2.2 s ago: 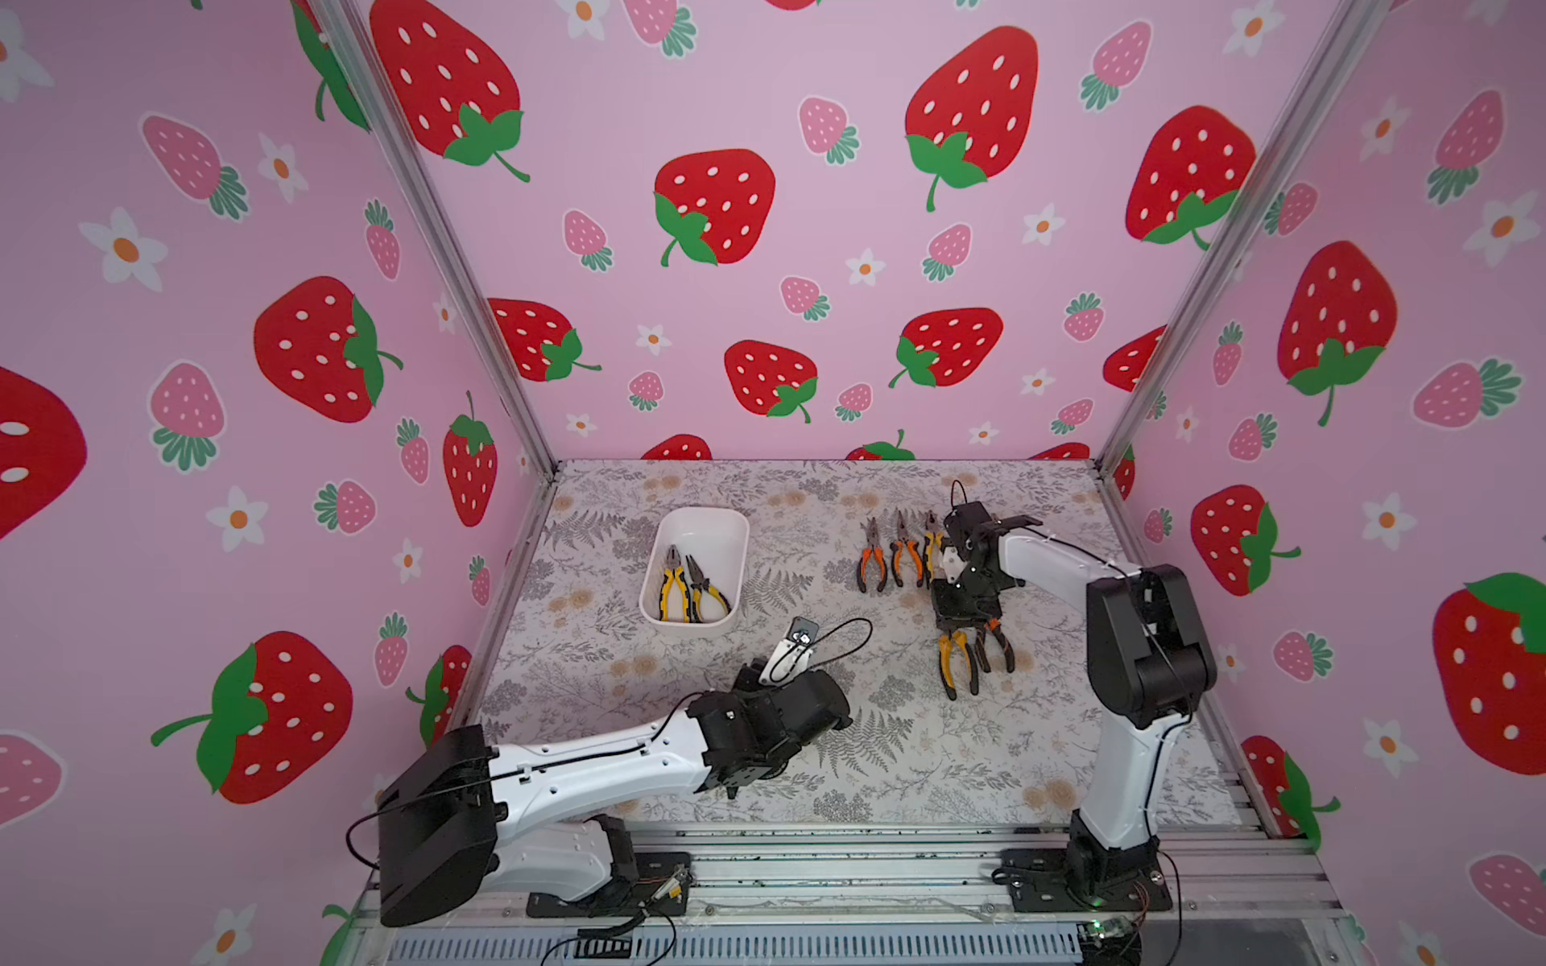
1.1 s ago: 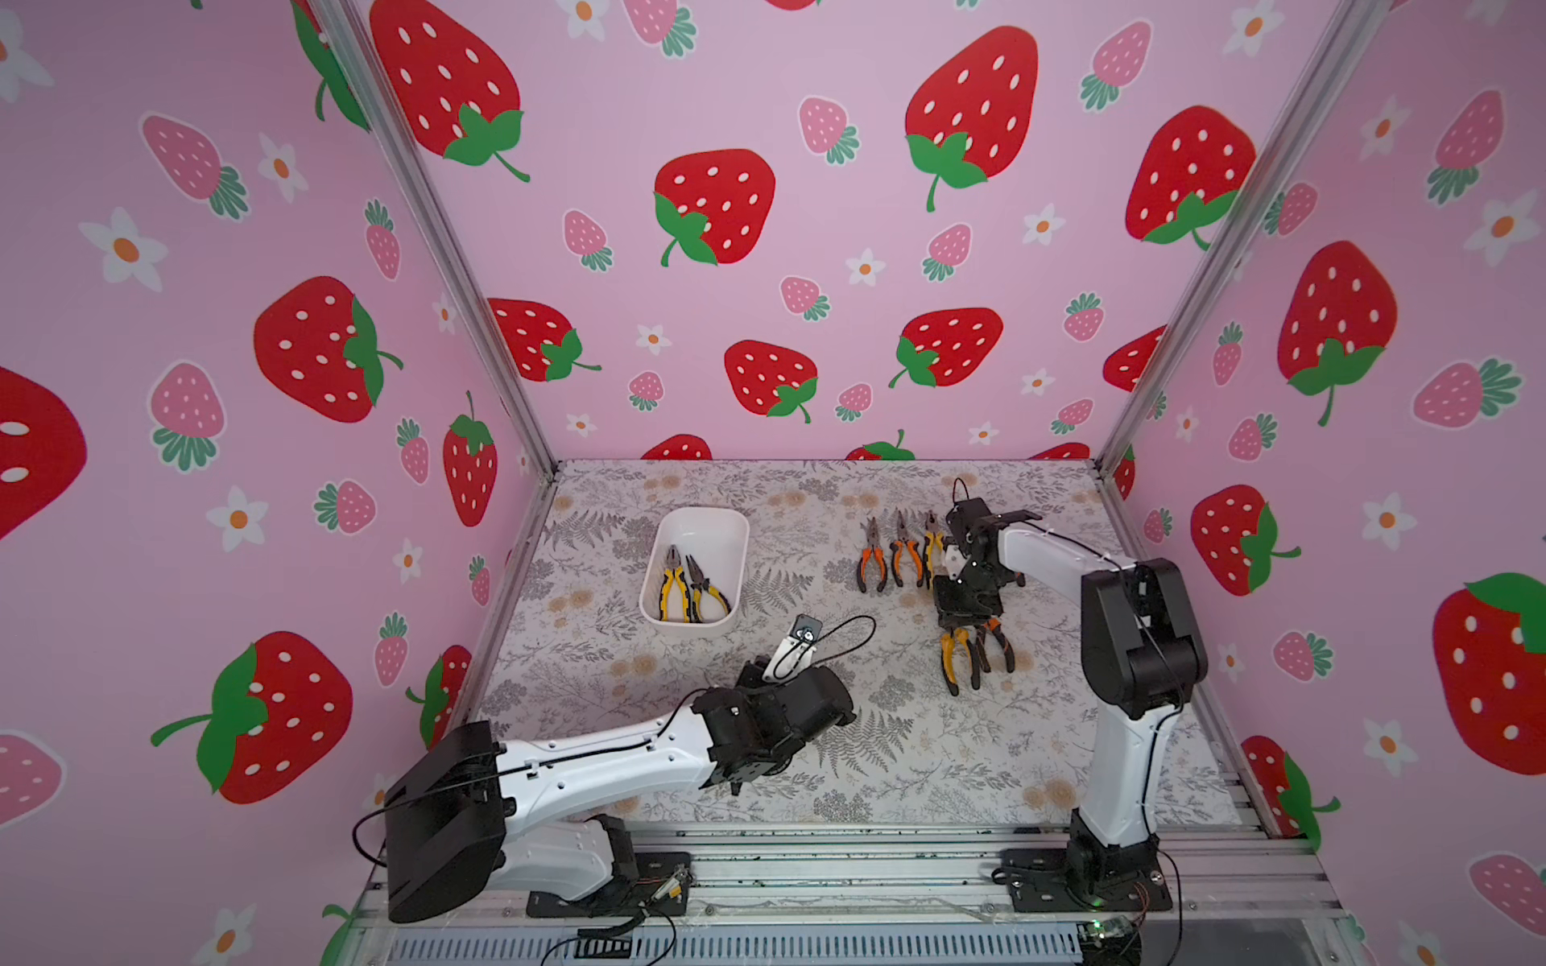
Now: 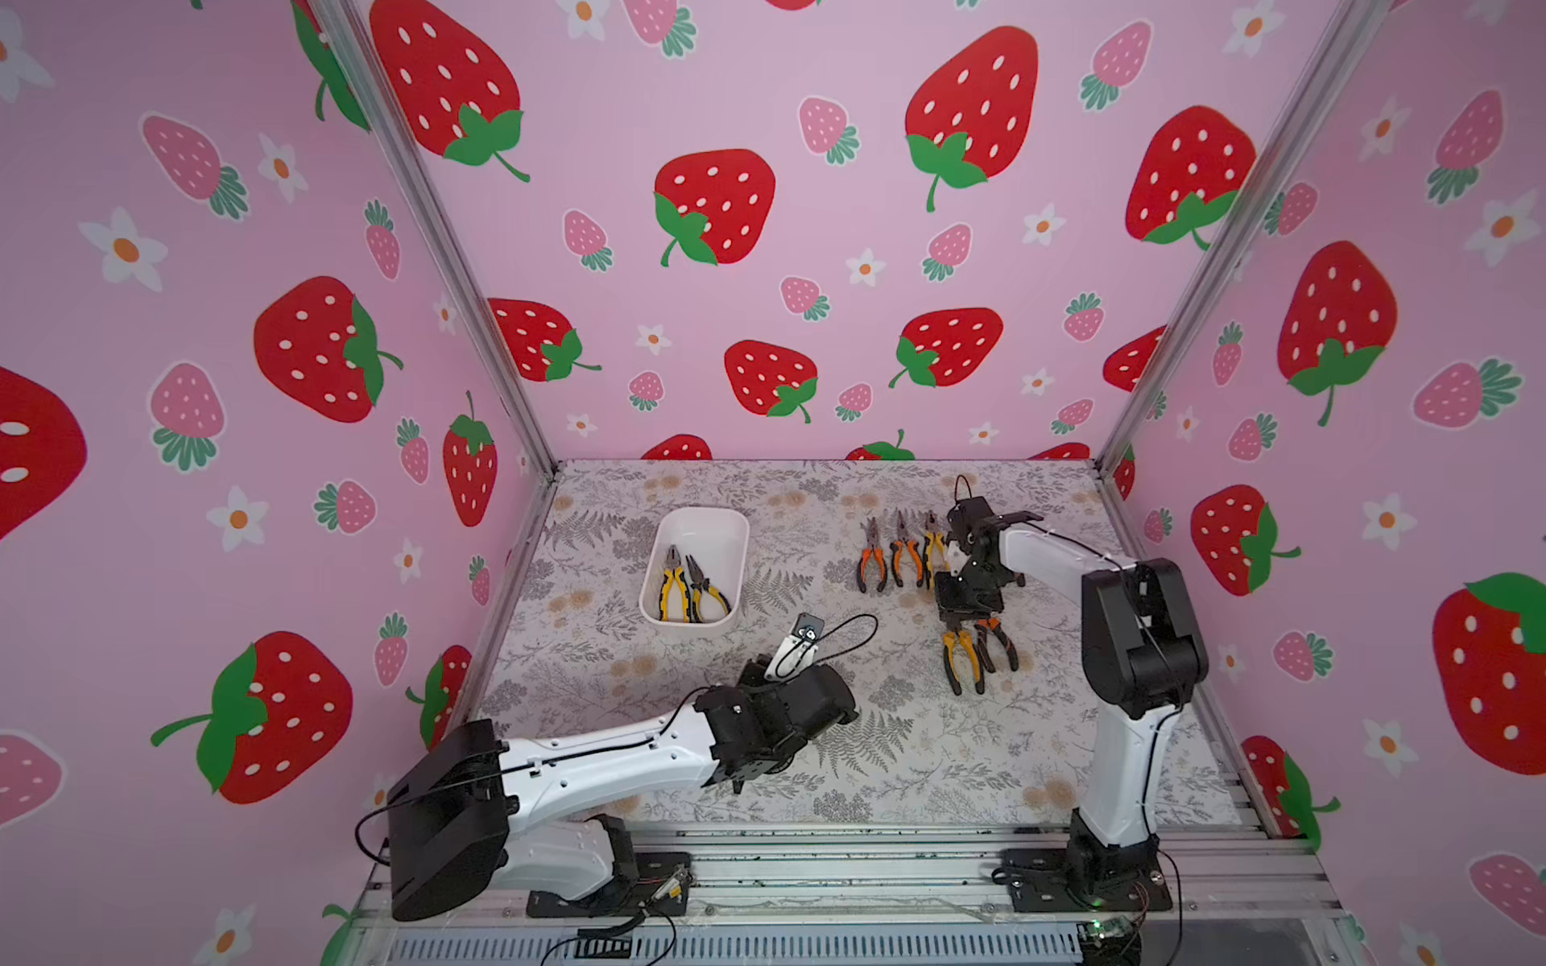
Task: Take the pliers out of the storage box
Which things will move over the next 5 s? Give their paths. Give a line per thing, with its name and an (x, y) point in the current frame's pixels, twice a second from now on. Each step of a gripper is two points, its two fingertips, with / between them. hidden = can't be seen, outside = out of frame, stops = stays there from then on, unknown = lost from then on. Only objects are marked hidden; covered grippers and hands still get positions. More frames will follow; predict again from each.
robot's left gripper: (770, 659)/(792, 668) (770, 659)/(792, 668) (770, 659)/(792, 668) (770, 659)/(792, 668) (770, 659)/(791, 668) (771, 659)/(792, 668) (774, 659)/(795, 668) (730, 634)/(758, 639) (702, 604)/(725, 602) (694, 585)/(716, 583) (693, 576)/(712, 573)
robot's right gripper: (947, 620)/(961, 621) (948, 619)/(962, 620) (947, 610)/(961, 611) (945, 609)/(959, 611) (944, 612)/(958, 613) (942, 598)/(964, 600) (920, 641)/(939, 637) (903, 657)/(923, 649) (904, 654)/(925, 646) (901, 651)/(922, 643) (882, 639)/(905, 629)

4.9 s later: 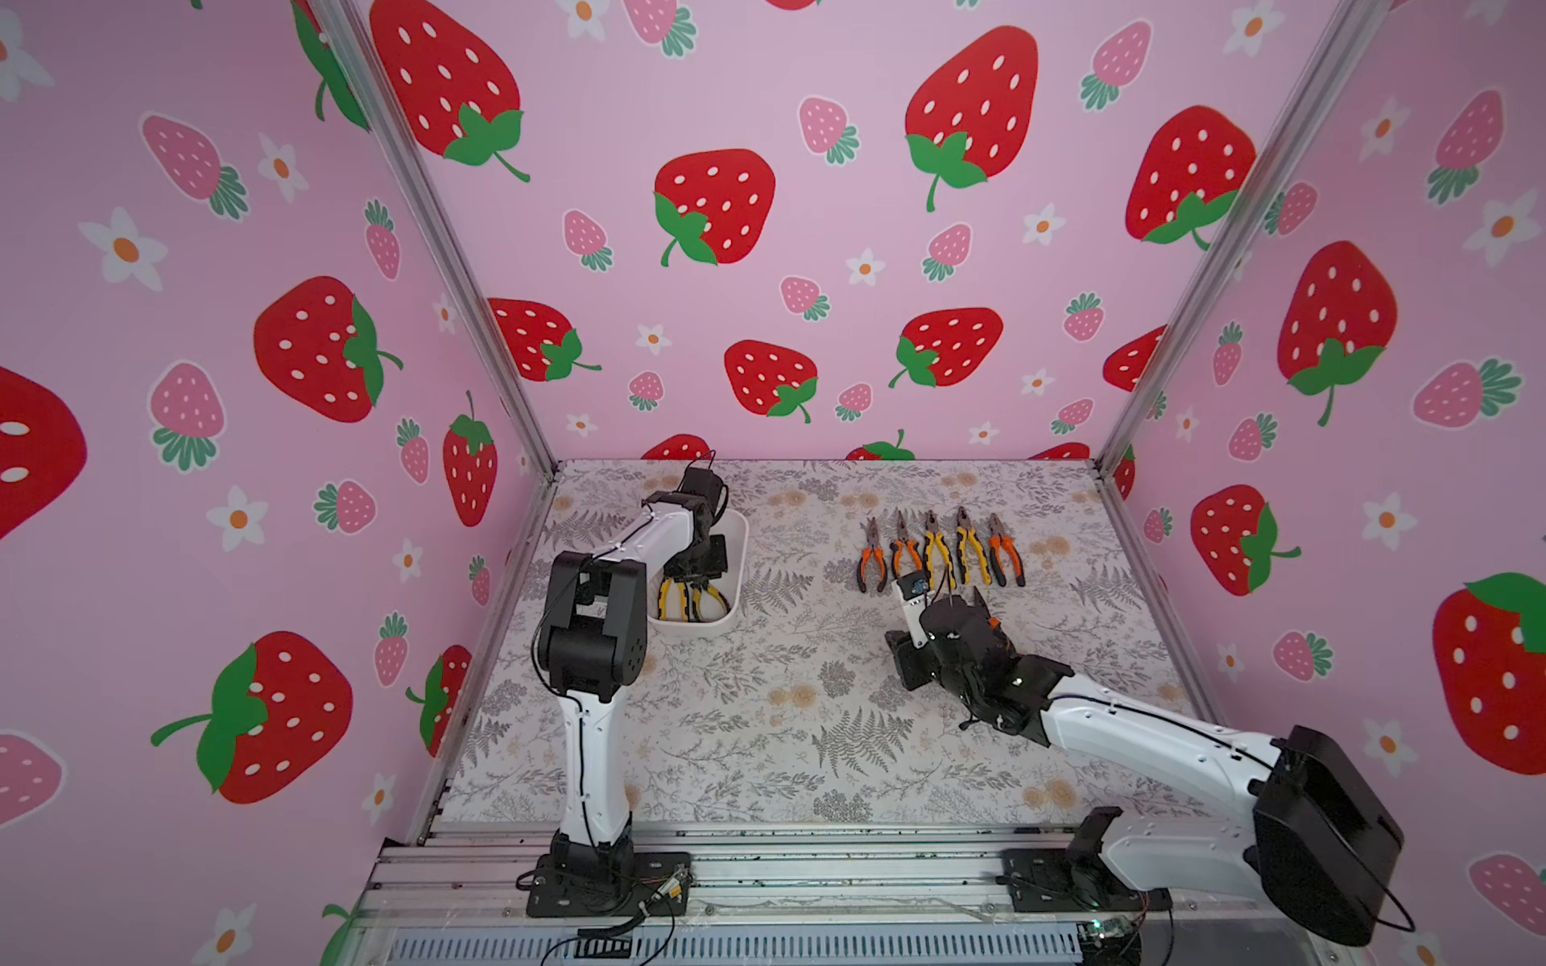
yellow and grey long-nose pliers: (705, 587) (705, 580) (707, 578) (708, 579) (708, 580) (707, 580) (706, 581) (700, 585) (731, 596) (770, 624) (800, 647)
robot's left gripper: (692, 577)/(712, 575) (701, 557)/(712, 556) (698, 557)/(722, 553) (689, 570)/(710, 568) (694, 590)/(712, 589) (694, 591)/(711, 590) (694, 599)/(707, 598) (691, 605)/(698, 604) (702, 596)/(710, 596) (745, 657)/(753, 659) (773, 677)/(780, 680)
robot's right gripper: (884, 639)/(906, 630) (880, 639)/(902, 628) (877, 637)/(899, 627) (878, 637)/(900, 627) (880, 637)/(903, 627) (882, 637)/(904, 627) (884, 637)/(906, 627) (884, 637)/(907, 627) (885, 636)/(908, 627) (881, 614)/(904, 607) (856, 580)/(883, 578)

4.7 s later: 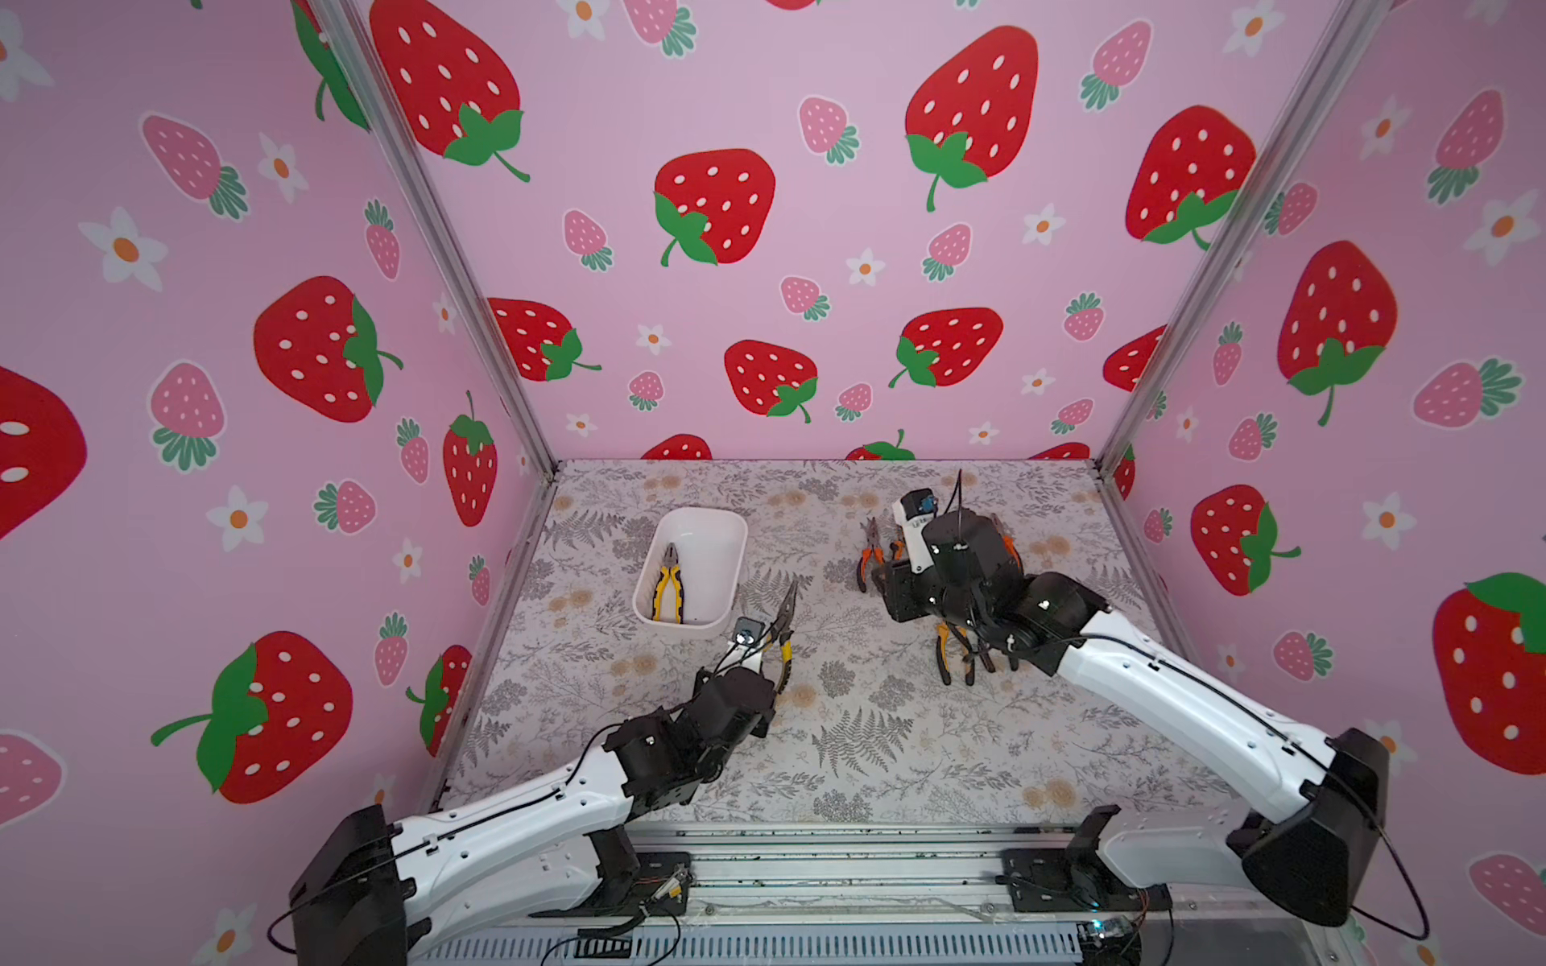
yellow and grey long-nose pliers: (780, 635) (810, 653) (819, 659) (822, 661) (824, 656) (824, 654) (825, 653) (839, 645) (879, 625) (917, 609) (904, 631)
robot's left gripper: (752, 663)/(760, 665) (776, 674)/(783, 678) (786, 672)/(794, 677) (786, 669)/(793, 673) (785, 666)/(792, 670) (782, 666)/(789, 670) (782, 666)/(788, 670) (774, 655)/(804, 671) stops
robot's right gripper: (870, 577)/(894, 572) (850, 595)/(877, 595) (829, 598)/(854, 603) (815, 624)/(838, 630) (817, 631)/(837, 638) (816, 632)/(829, 638) (815, 632)/(827, 638) (828, 633)/(841, 637) (870, 603)/(884, 603) (913, 577)/(927, 575) (895, 605)/(906, 605)

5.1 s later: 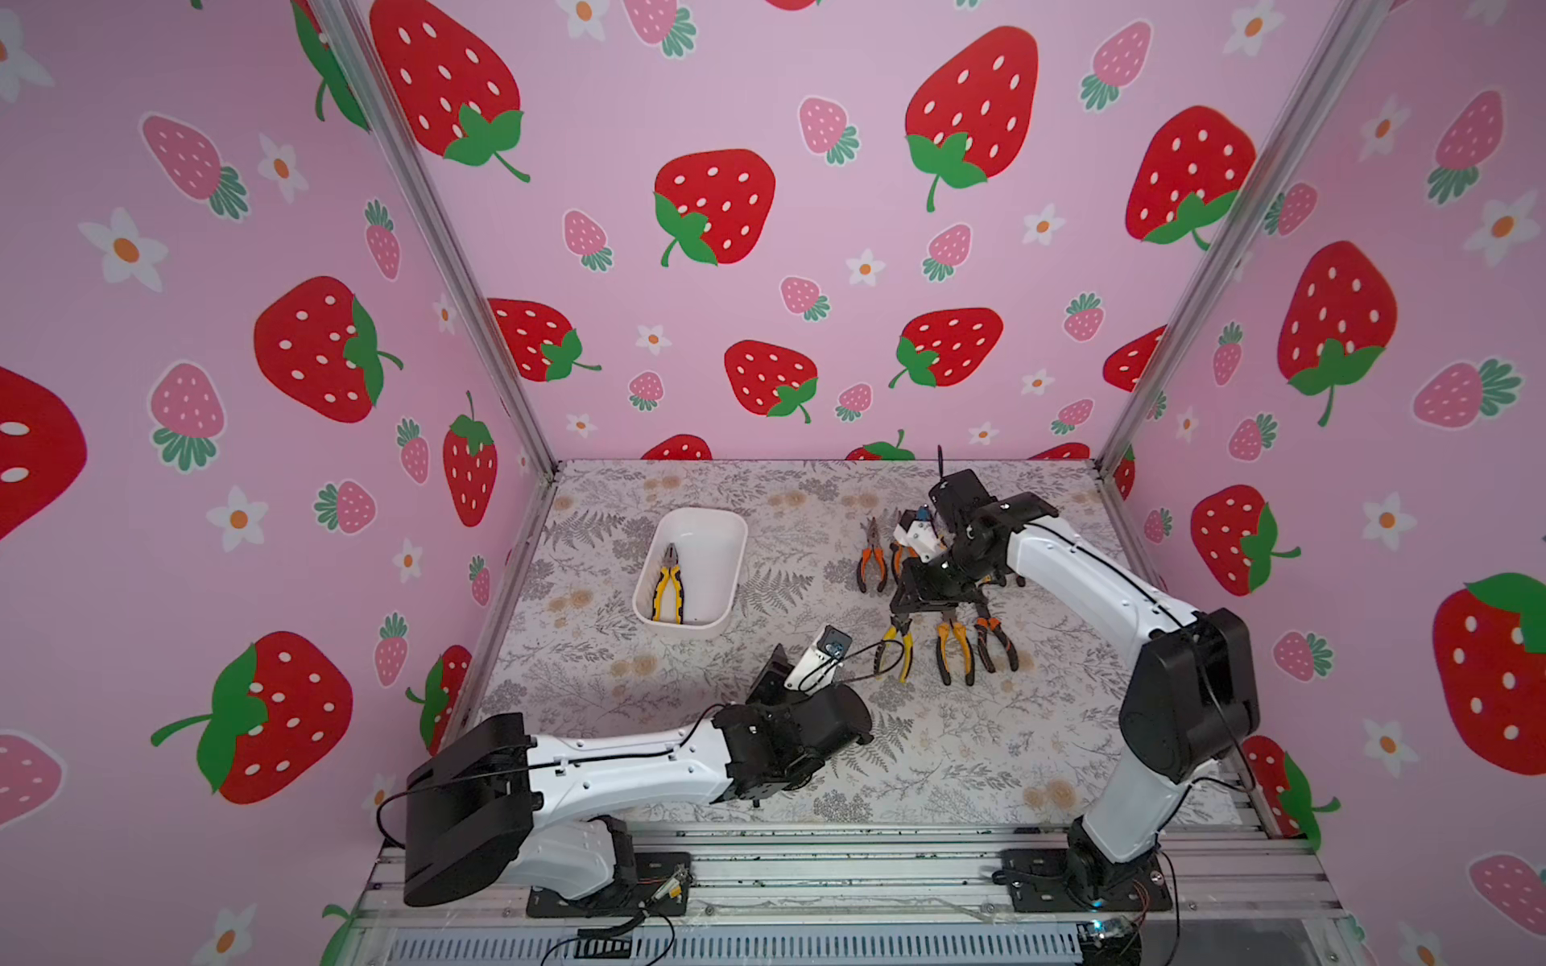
robot's right gripper: (892, 609)/(903, 609) (894, 627)/(905, 627) (907, 630)/(919, 629) (916, 624)/(927, 625) (914, 622)/(927, 622) (912, 614)/(931, 615) (914, 611)/(924, 612) (914, 611)/(924, 612) (913, 612)/(922, 614) (910, 606)/(937, 609) (932, 634)/(991, 634)

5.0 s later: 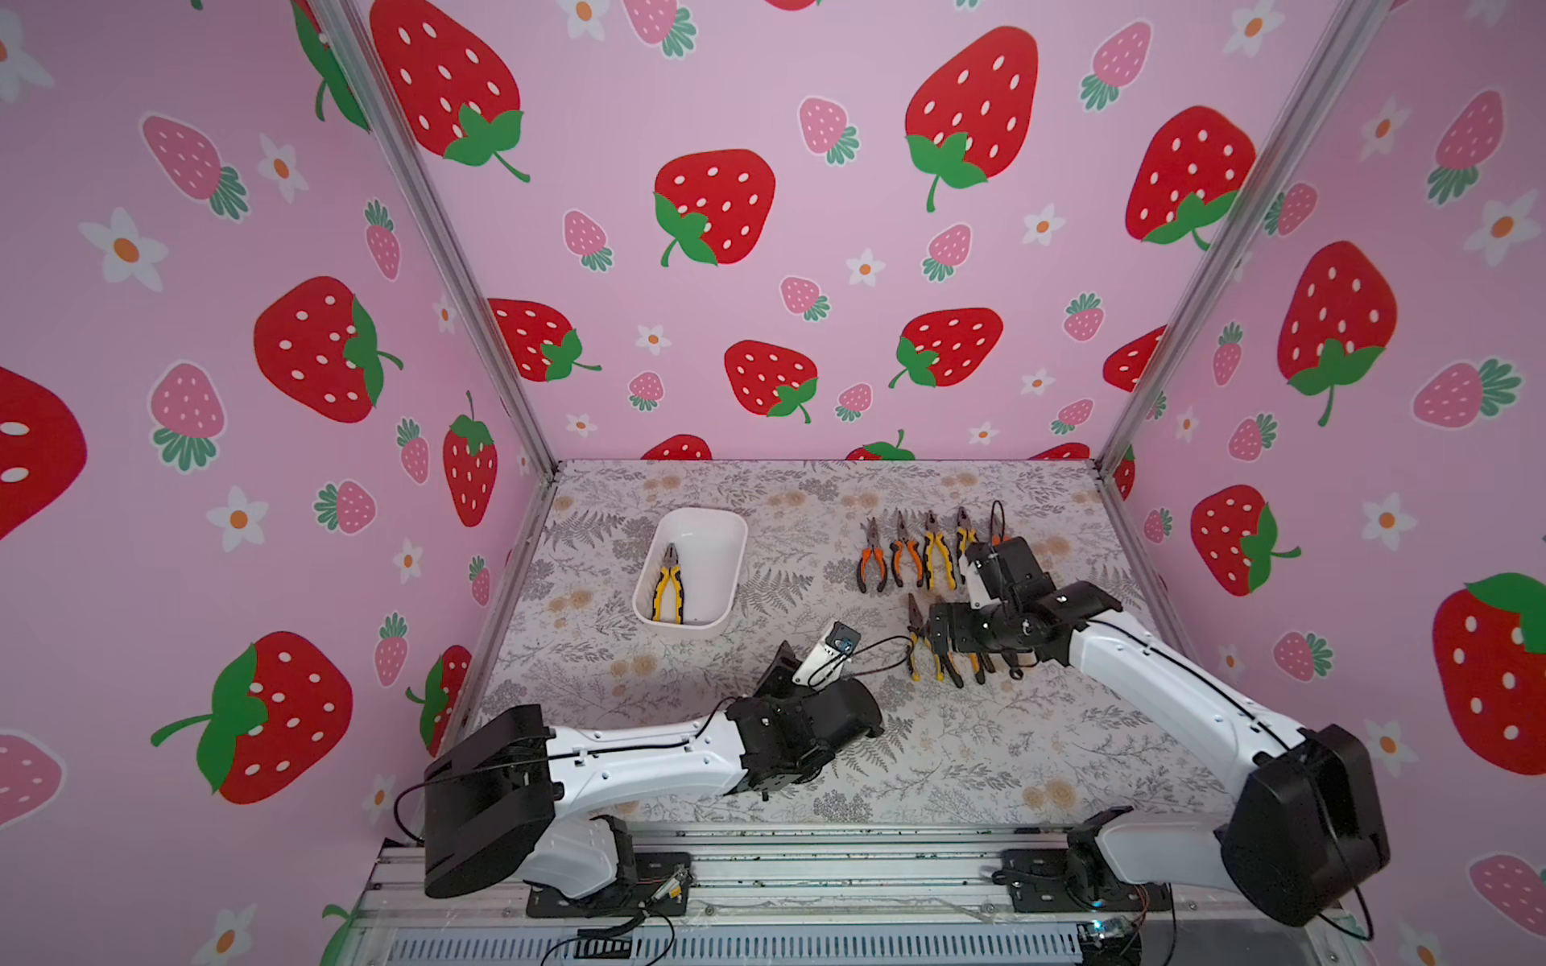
robot's right gripper: (932, 634)/(991, 634) (969, 638)/(1004, 646) (973, 625)/(1021, 640) (979, 635)/(1025, 647) (987, 650)/(1026, 661) (998, 652)/(1033, 662) (1000, 643)/(1035, 653) (1000, 639)/(1039, 648) (988, 639)/(1030, 647) (990, 656)/(1037, 668) (993, 662)/(1029, 672)

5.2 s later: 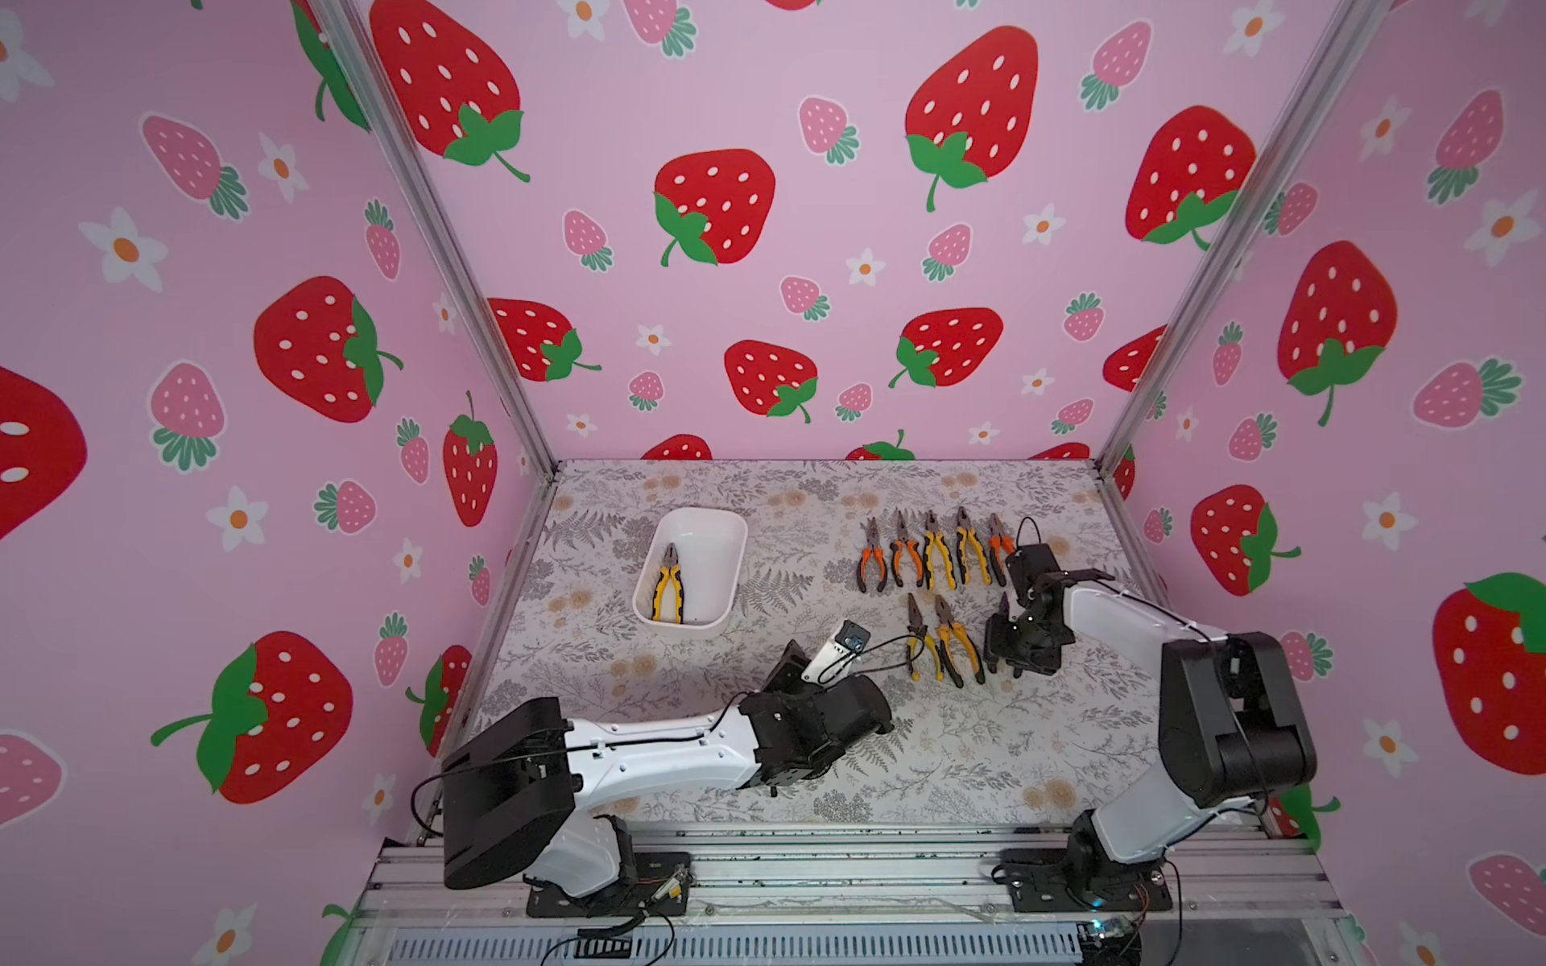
robot's right gripper: (990, 663)/(1026, 670) (980, 667)/(1015, 670) (980, 668)/(1021, 672) (978, 654)/(1022, 661) (915, 667)/(954, 674) (881, 651)/(926, 662) (881, 647)/(931, 667) (884, 652)/(932, 673) (893, 662)/(938, 681) (895, 671)/(929, 679) (894, 675)/(928, 679)

